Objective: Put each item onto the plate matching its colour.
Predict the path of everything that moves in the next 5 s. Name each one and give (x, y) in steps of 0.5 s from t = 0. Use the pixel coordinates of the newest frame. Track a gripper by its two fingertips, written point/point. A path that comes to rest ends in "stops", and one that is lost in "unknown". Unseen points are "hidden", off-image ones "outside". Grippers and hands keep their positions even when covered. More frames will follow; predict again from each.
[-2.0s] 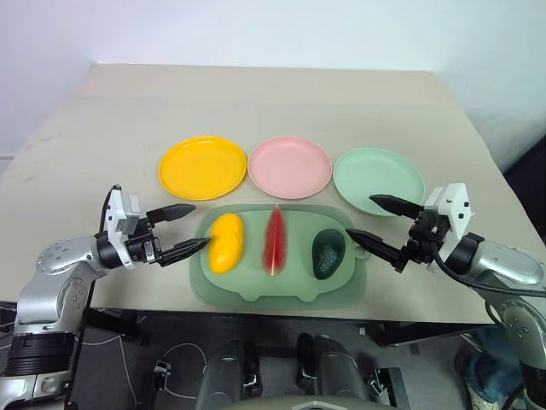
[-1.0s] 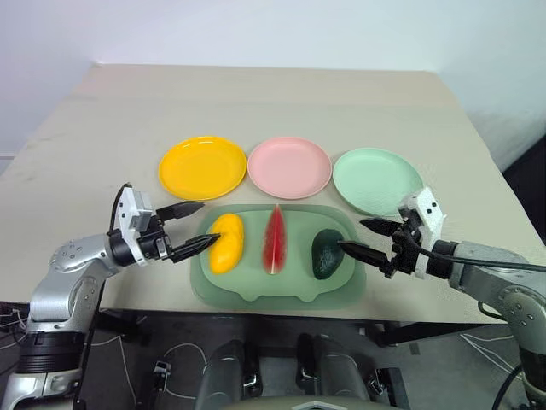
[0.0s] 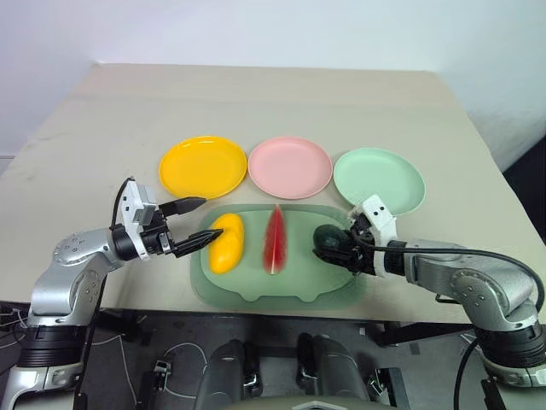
dark green avocado: (333, 241) (352, 205) (372, 170) stops
red watermelon slice: (274, 241) (270, 241) (267, 241) (267, 241) (267, 241) (261, 236) (262, 231) (264, 231) (263, 231) (268, 230) (278, 218)
left gripper: (206, 199)/(224, 230) (200, 203)/(218, 234) (194, 208)/(213, 238) (192, 204)/(211, 234) (194, 208)/(212, 237) (197, 202)/(216, 231) (197, 203)/(216, 232) (200, 202)/(218, 231) (203, 199)/(221, 228) stops
right gripper: (333, 234)/(312, 250) (350, 199)/(332, 215) (367, 165)/(352, 180) (363, 158)/(344, 167) (293, 212)/(270, 223) (286, 214)/(263, 224) (283, 202)/(258, 215) (268, 221)/(243, 239) (270, 222)/(248, 245) (271, 222)/(254, 240) (279, 208)/(264, 225)

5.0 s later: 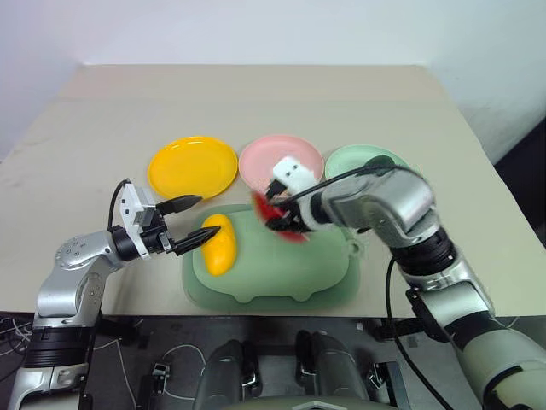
red watermelon slice: (278, 218) (275, 156) (280, 157) (281, 160) (283, 163) (289, 165) stops
yellow mango: (219, 244) (215, 246) (210, 248) (214, 246) (216, 245) (219, 244) (224, 244) (232, 244) (212, 217) (184, 174) (197, 164)
left gripper: (203, 197)/(221, 226) (194, 206)/(213, 234) (187, 213)/(206, 243) (190, 206)/(211, 236) (194, 207)/(216, 233) (194, 217)/(222, 233) (205, 224)/(236, 232) (219, 228)/(249, 235) (202, 202)/(231, 208) (174, 161)/(202, 165) (188, 151)/(213, 156)
right gripper: (279, 208)/(264, 225) (279, 151)/(263, 162) (281, 152)/(258, 166) (301, 145)/(276, 160) (320, 158)/(294, 182) (314, 170)/(289, 199) (313, 167)/(288, 196) (314, 166)/(290, 196) (313, 174)/(290, 203) (308, 186)/(287, 217) (306, 187)/(287, 220)

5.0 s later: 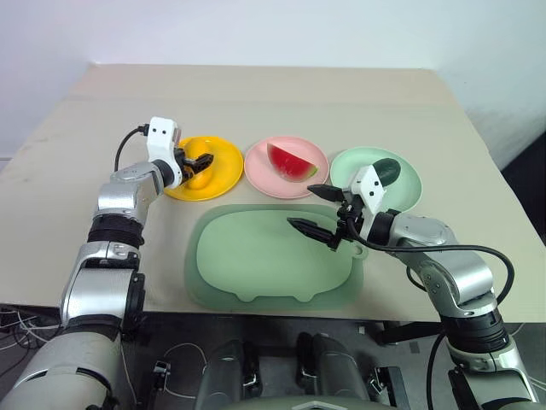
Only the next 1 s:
yellow mango: (197, 164) (184, 156) (181, 161)
left gripper: (188, 151)/(213, 156) (173, 123)/(206, 132) (155, 157)/(185, 180)

